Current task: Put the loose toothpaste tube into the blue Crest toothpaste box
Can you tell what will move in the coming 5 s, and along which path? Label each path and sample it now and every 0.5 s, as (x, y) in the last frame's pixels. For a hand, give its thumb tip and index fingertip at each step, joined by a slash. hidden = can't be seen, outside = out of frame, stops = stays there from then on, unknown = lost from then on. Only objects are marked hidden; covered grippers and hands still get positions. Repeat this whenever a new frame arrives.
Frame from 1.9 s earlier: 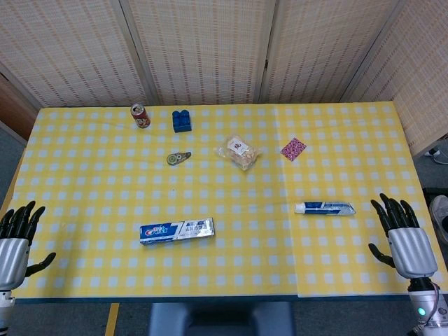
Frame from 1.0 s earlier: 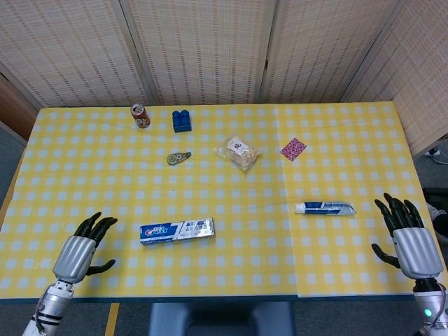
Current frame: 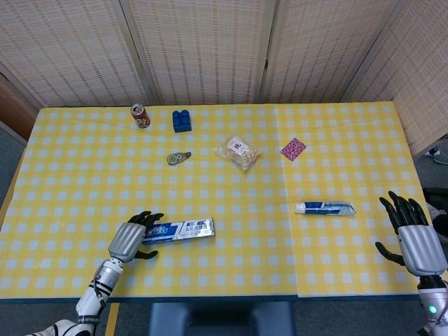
blue Crest toothpaste box: (177, 231) (177, 232) (178, 231) (181, 226) (182, 230) (176, 232) (167, 228) (162, 221) stops
left robot hand: (158, 252)/(164, 215) (162, 249)/(167, 223) (166, 246)/(169, 223) (170, 242)/(169, 219) (171, 247)/(168, 223) (165, 249)/(162, 225) (157, 244)/(153, 220) (153, 239)/(149, 215) stops
right robot hand: (376, 243)/(379, 198) (378, 242)/(382, 197) (379, 242)/(384, 197) (379, 243)/(384, 198) (373, 233)/(371, 191) (359, 225)/(353, 193) (346, 219)/(342, 197) (338, 216)/(334, 199) (337, 216)/(335, 201) (334, 214)/(333, 201) (334, 213)/(335, 202)

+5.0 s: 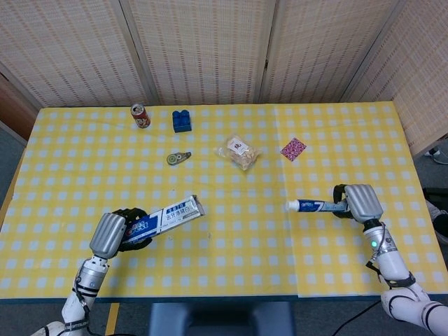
blue Crest toothpaste box: (161, 220) (172, 231) (183, 236) (190, 240) (194, 241) (197, 240) (198, 240) (196, 239) (192, 233) (187, 228) (184, 226)
toothpaste tube with white cap: (318, 206) (297, 217) (280, 220) (264, 223) (251, 226) (237, 230) (226, 234) (218, 233) (211, 228) (205, 222) (201, 220)
left robot hand: (152, 239)/(147, 215) (161, 247)/(159, 223) (170, 251)/(170, 227) (176, 255)/(178, 230) (179, 256)/(181, 231) (183, 255)/(184, 231) (185, 256)/(186, 231) (185, 254)/(185, 229) (182, 249)/(180, 224) (178, 245)/(175, 220) (176, 243)/(172, 218)
right robot hand: (334, 213)/(335, 202) (314, 220)/(316, 209) (300, 221)/(300, 209) (286, 222)/(285, 210) (274, 225)/(272, 213) (260, 230)/(258, 219) (248, 236)/(246, 222) (241, 237)/(238, 221) (247, 234)/(247, 214) (270, 231)/(265, 208) (292, 230)/(301, 235)

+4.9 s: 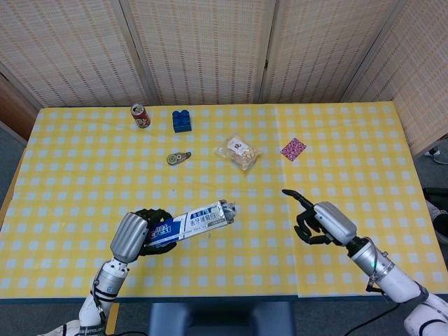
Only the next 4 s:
blue Crest toothpaste box: (184, 226) (183, 226) (186, 228) (191, 229) (191, 229) (189, 230) (186, 237) (187, 239) (192, 241)
left robot hand: (176, 243)/(172, 218) (175, 242)/(171, 217) (178, 244)/(174, 219) (181, 246)/(177, 220) (181, 246)/(178, 220) (179, 247)/(176, 222) (174, 253)/(173, 228) (176, 254)/(176, 230) (179, 253)/(184, 219)
right robot hand: (295, 227)/(304, 232) (279, 241)/(290, 248) (266, 247)/(277, 255) (255, 248)/(267, 256) (252, 249)/(264, 259) (260, 249)/(267, 257) (298, 242)/(285, 228) (342, 240)/(331, 206) (363, 238)/(355, 202)

